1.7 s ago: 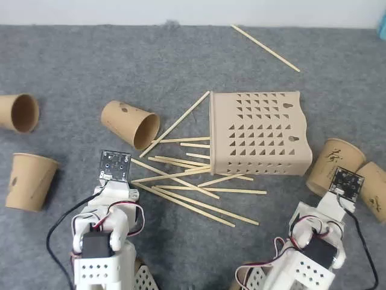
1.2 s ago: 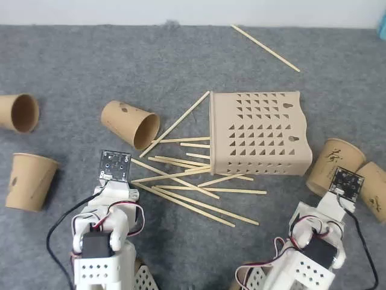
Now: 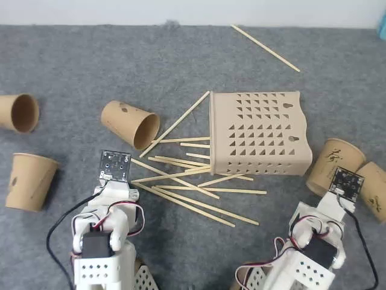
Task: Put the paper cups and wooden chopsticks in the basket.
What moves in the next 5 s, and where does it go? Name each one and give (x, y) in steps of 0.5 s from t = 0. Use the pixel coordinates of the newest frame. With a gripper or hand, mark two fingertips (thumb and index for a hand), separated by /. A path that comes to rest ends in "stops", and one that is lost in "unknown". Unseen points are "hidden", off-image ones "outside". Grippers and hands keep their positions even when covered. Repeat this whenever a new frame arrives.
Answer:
beige plastic basket: (259, 133) (259, 133) (259, 133) (259, 133) (259, 133) (259, 133) (259, 133) (260, 133) (260, 132) (257, 128) (252, 124)
wooden chopstick: (246, 173) (246, 173) (246, 173) (246, 173) (246, 173) (246, 173) (246, 173) (246, 173) (246, 172) (243, 170) (238, 167)
wooden chopstick: (183, 174) (183, 174) (183, 174) (183, 174) (183, 174) (183, 174) (183, 174) (183, 174) (183, 173) (183, 169) (183, 165)
left gripper: (118, 213)/(124, 213) (118, 212)/(124, 212) (117, 211)/(123, 211) (116, 208)/(122, 208) (114, 194)/(120, 193) (112, 179)/(118, 179) (110, 168)/(116, 167) stops
right gripper: (308, 225)/(313, 227) (310, 225)/(315, 227) (312, 225)/(317, 227) (315, 223)/(321, 225) (322, 213)/(328, 215) (329, 203)/(335, 205) (331, 188)/(337, 190) (313, 157)/(319, 159) (300, 136)/(306, 136) (296, 130)/(302, 130) (294, 127)/(300, 127)

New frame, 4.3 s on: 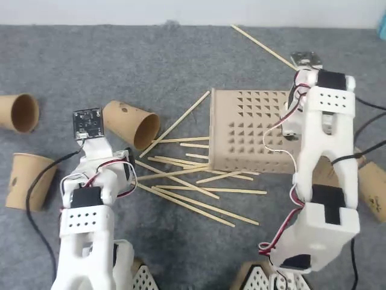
beige plastic basket: (259, 131) (253, 124) (249, 125) (245, 125) (242, 125) (234, 121) (224, 120) (221, 121) stops
wooden chopstick: (245, 171) (238, 167) (238, 167) (239, 167) (238, 166) (233, 164) (228, 163) stops
wooden chopstick: (174, 124) (174, 124) (174, 125) (174, 125) (173, 125) (170, 122) (166, 120) (165, 120) (165, 120) (165, 120) hidden
wooden chopstick: (183, 172) (183, 165) (183, 166) (182, 167) (182, 168) (181, 166) stops
left gripper: (111, 169)/(117, 168) (111, 169)/(117, 168) (111, 169)/(117, 168) (111, 169)/(117, 168) (111, 169)/(117, 168) (111, 169)/(117, 168) (111, 169)/(117, 168) (111, 169)/(117, 168) (108, 163)/(114, 161) (124, 138)/(130, 138) (152, 121)/(158, 122)
right gripper: (296, 132)/(302, 132) (296, 127)/(302, 127) (291, 126)/(297, 126) (287, 125)/(293, 125) (282, 125)/(288, 125) (275, 124)/(281, 124) (271, 116)/(277, 116) (274, 105)/(280, 104) (282, 114)/(288, 114) (298, 143)/(304, 143) (307, 160)/(313, 160)

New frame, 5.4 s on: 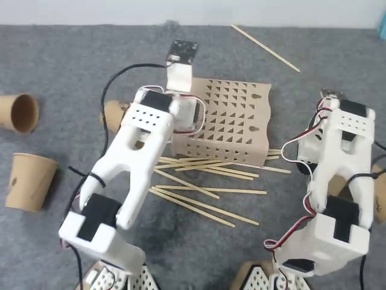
beige plastic basket: (221, 121) (199, 123) (185, 116) (179, 105) (179, 98) (179, 98) (178, 96) (181, 96) (191, 97) (201, 99) (209, 101)
brown paper cup: (128, 124) (127, 123) hidden (100, 112) (96, 111) stops
wooden chopstick: hidden hidden (208, 138) (211, 138) (215, 138) (215, 138) (215, 138) (220, 139) (231, 143) (242, 147) (250, 149)
wooden chopstick: (227, 163) (220, 167) (220, 167) (220, 167) (220, 167) (220, 167) (220, 167) (223, 167) (233, 168) (243, 170) (250, 169)
left gripper: (174, 117)/(180, 118) (147, 114)/(153, 114) (129, 114)/(135, 113) (125, 118)/(131, 117) (125, 123)/(131, 122) (125, 123)/(131, 122) (126, 124)/(132, 122) (127, 124)/(133, 122) stops
right gripper: (308, 164)/(314, 165) (307, 164)/(313, 164) (301, 153)/(307, 154) (280, 130)/(286, 130) (248, 113)/(256, 114) (229, 106)/(239, 108) (215, 107)/(229, 109) (210, 107)/(225, 109) (217, 105)/(230, 107) (225, 104)/(235, 105) (230, 102)/(241, 103)

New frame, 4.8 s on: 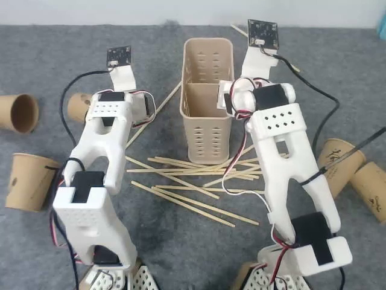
beige plastic basket: (207, 100) (212, 103) (211, 103) (211, 103) (211, 103) (211, 103) (221, 102) (233, 97) (238, 97) (242, 97) (243, 97)
left gripper: (130, 122)/(136, 121) (128, 122)/(134, 121) (126, 122)/(132, 121) (119, 123)/(125, 121) (124, 122)/(130, 121) stops
right gripper: (229, 103)/(238, 104) (232, 101)/(246, 103) (248, 80)/(262, 82) (252, 60)/(268, 64) (234, 59)/(253, 62) (235, 68)/(246, 70) (249, 71)/(256, 74) (265, 75)/(272, 78) (261, 92)/(272, 88) (253, 110)/(264, 102) (230, 129)/(236, 120)

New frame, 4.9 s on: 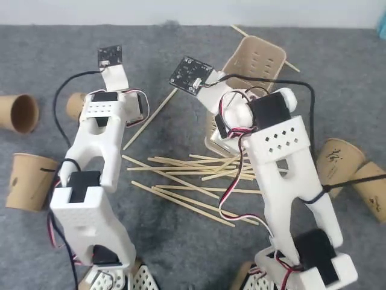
beige plastic basket: (242, 97) (243, 98) (243, 91) (242, 89) (242, 89) (242, 88) (242, 88) (241, 89) (228, 89) (211, 90) (210, 90)
right gripper: (230, 132)/(236, 123) (232, 118)/(236, 112) (233, 96)/(240, 93) (236, 85)/(244, 84) (240, 77)/(248, 76) (273, 72)/(280, 72) (293, 76)/(299, 77) (288, 85)/(294, 86) (275, 89)/(281, 90) (258, 90)/(264, 91) (283, 91)/(289, 92)

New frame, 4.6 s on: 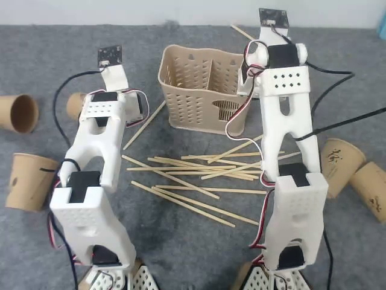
wooden chopstick: (252, 141) (252, 141) (252, 141) (252, 141) (252, 141) (252, 141) (252, 141) (252, 141) (252, 141) (252, 141) (278, 134)
wooden chopstick: (251, 166) (251, 166) (251, 166) (251, 166) (251, 166) (251, 166) (251, 166) (251, 166) (251, 166) (251, 166) (262, 183)
right gripper: (255, 90)/(261, 91) (290, 91)/(296, 92) (326, 92)/(332, 93) (318, 89)/(329, 90) (299, 96)/(315, 96) (295, 109)/(312, 109) (289, 116)/(306, 120) (283, 123)/(298, 129) (283, 124)/(295, 130) (286, 121)/(291, 125) (310, 110)/(314, 114)
human hand: outside outside outside (345, 289)/(321, 287) (334, 289)/(320, 283) outside outside outside outside outside outside

